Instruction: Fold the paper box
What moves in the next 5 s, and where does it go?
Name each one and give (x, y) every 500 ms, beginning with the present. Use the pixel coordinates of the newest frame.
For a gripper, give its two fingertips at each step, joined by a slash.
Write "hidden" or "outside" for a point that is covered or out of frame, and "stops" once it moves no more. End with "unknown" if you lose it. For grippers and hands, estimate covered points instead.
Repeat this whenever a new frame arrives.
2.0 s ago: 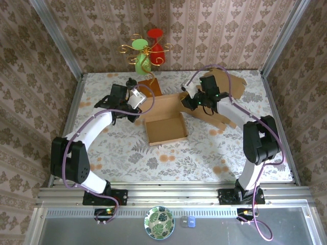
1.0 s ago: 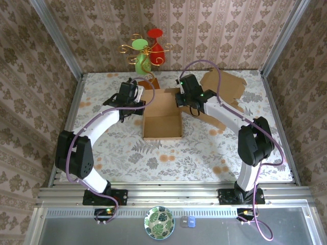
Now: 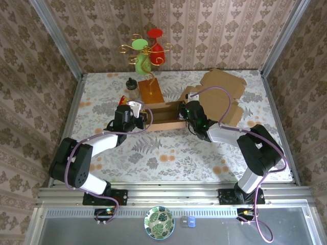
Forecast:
brown cardboard box: (166, 116) (169, 124) (171, 129) (171, 130) (171, 130) (170, 130) (169, 131) stops
robot's left gripper: (146, 114)/(146, 114) (149, 116)/(150, 116) (151, 117)/(151, 117) (151, 117)/(151, 117) (152, 115)/(152, 116) (153, 116)/(153, 116) (154, 116)/(154, 116) (152, 126)/(153, 126) (147, 132)/(153, 133) (137, 136)/(145, 135) (134, 114)/(143, 111)
robot's right gripper: (180, 104)/(182, 104) (176, 108)/(188, 110) (180, 112)/(194, 116) (193, 103)/(204, 112) (192, 113)/(199, 122) (186, 117)/(191, 125) (185, 120)/(189, 125) (184, 124)/(189, 128) (185, 127)/(190, 130) (185, 127)/(192, 131) (183, 126)/(194, 132)

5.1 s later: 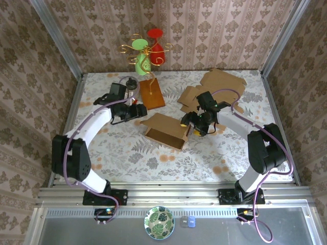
brown cardboard box: (167, 131) (166, 131) (166, 132) (166, 132) (165, 132) (165, 131) (165, 130) (165, 129) (167, 126) (169, 124) (170, 128)
robot's left gripper: (136, 117)/(146, 114) (143, 122)/(151, 121) (143, 130)/(150, 129) (145, 130)/(150, 129) (146, 129)/(150, 128) (146, 130)/(149, 129) (147, 130)/(149, 130) (145, 131)/(146, 130) (142, 127)/(146, 126) (149, 122)/(155, 131) (153, 126)/(156, 140)
robot's right gripper: (183, 125)/(193, 132) (183, 129)/(193, 136) (183, 132)/(192, 139) (182, 133)/(188, 136) (182, 133)/(184, 134) (181, 132)/(186, 135) (179, 128)/(189, 134) (172, 125)/(180, 130) (170, 122)/(174, 126) (175, 121)/(177, 127) (177, 124)/(179, 131)

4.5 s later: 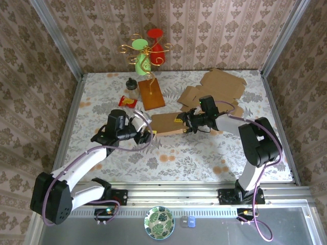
brown cardboard box: (169, 124) (170, 128) (172, 132) (173, 136) (177, 134) (178, 133) stops
robot's left gripper: (149, 122)/(155, 132) (153, 126)/(156, 140) (156, 129)/(158, 142) (159, 132)/(159, 146) (163, 129)/(163, 138) (165, 126)/(166, 134) (165, 125)/(167, 132) (167, 126)/(169, 133) stops
robot's right gripper: (175, 121)/(177, 127) (177, 124)/(179, 131) (181, 132)/(182, 139) (180, 133)/(182, 141) (185, 132)/(187, 143) (198, 119)/(199, 133) (204, 114)/(208, 125) (188, 121)/(193, 129) (189, 124)/(192, 129) (190, 122)/(194, 128) (203, 111)/(209, 110)

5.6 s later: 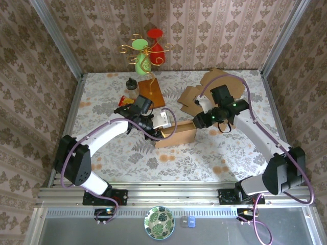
robot's left gripper: (163, 130)/(164, 137) (163, 130)/(164, 137) (163, 131)/(164, 137) (163, 131)/(164, 137) (163, 131)/(165, 136) (163, 129)/(165, 136) (162, 126)/(165, 135) (153, 119)/(159, 127) (147, 128)/(151, 131) stops

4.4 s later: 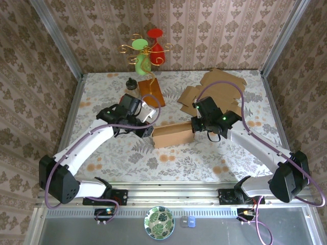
robot's right gripper: (195, 123)/(195, 123) (194, 123)/(195, 122) (194, 122)/(194, 122) (194, 122)/(195, 122) (194, 122)/(194, 122) (193, 122)/(194, 122) (193, 123)/(194, 123) (193, 123)/(194, 123) (191, 127)/(199, 127) (195, 119)/(201, 132) (192, 118)/(195, 131)

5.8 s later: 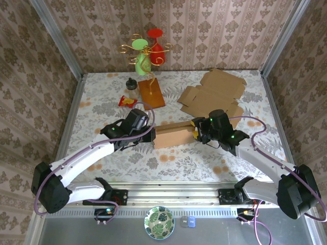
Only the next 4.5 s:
brown cardboard box: (175, 135) (175, 135) (174, 135) (174, 135) (175, 135) (177, 135) (179, 137) (180, 139) stops
robot's left gripper: (150, 134)/(154, 134) (143, 130)/(149, 126) (147, 132)/(151, 128) (149, 134)/(152, 130) (150, 134)/(153, 131) (152, 134)/(155, 132) (155, 134)/(158, 134) (160, 148)/(162, 149) (156, 142)/(161, 143) (143, 121)/(149, 121)
robot's right gripper: (192, 123)/(193, 131) (192, 123)/(193, 131) (192, 123)/(193, 131) (192, 125)/(194, 133) (193, 127)/(194, 134) (194, 127)/(195, 134) (196, 120)/(198, 135) (198, 135)/(202, 149) (200, 134)/(208, 144) (197, 134)/(207, 137)

